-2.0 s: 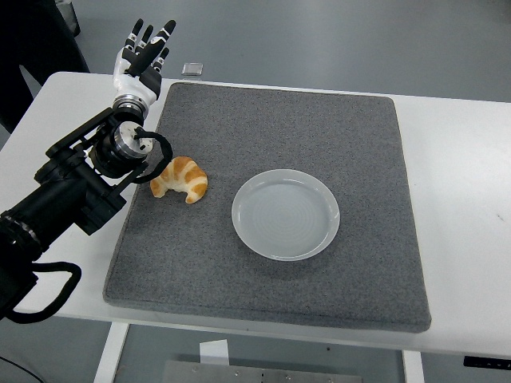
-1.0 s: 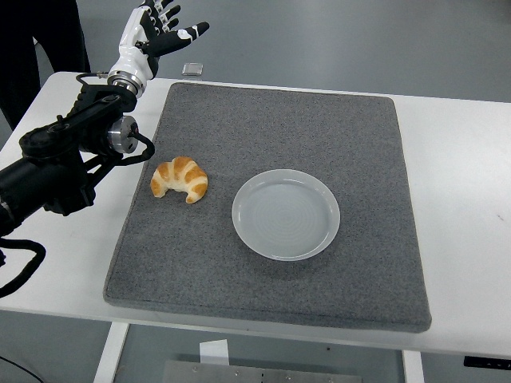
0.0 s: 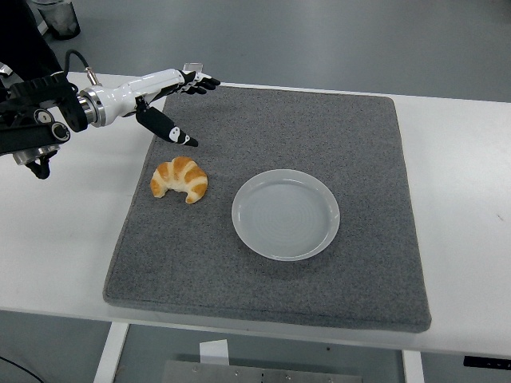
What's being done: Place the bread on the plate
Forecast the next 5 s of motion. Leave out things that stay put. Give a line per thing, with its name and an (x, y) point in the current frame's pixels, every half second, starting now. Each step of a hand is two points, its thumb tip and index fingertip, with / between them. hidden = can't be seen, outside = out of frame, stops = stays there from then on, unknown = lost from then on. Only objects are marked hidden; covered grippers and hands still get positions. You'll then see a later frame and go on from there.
croissant: (180, 179) (180, 179) (180, 179) (180, 179) (180, 179) (180, 179) (181, 175) (181, 162) (186, 105) (203, 58) (268, 85)
black and white robot hand: (196, 144)/(219, 82) (177, 180)/(213, 129) (169, 205)/(208, 156) (173, 199)/(212, 152) (184, 199)/(219, 156) (187, 195)/(219, 159) (187, 192)/(210, 172) (188, 178)/(209, 160) (193, 122)/(216, 104) (211, 77)/(236, 56) (273, 105)/(301, 86)

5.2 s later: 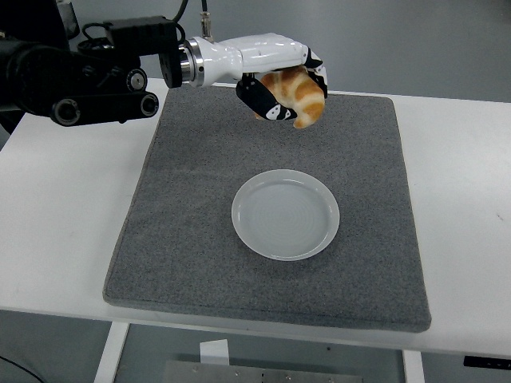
croissant: (292, 96) (314, 149) (304, 177) (291, 202) (285, 209) (285, 211) (287, 210) stops
black and white robot hand: (296, 116)/(326, 97) (319, 167)/(349, 152) (308, 194)/(336, 182) (295, 217)/(321, 206) (288, 224)/(314, 213) (289, 225)/(314, 214) (292, 225)/(332, 196) (298, 213)/(350, 165) (307, 159)/(345, 94) (287, 81)/(289, 12) (235, 25)/(210, 0)

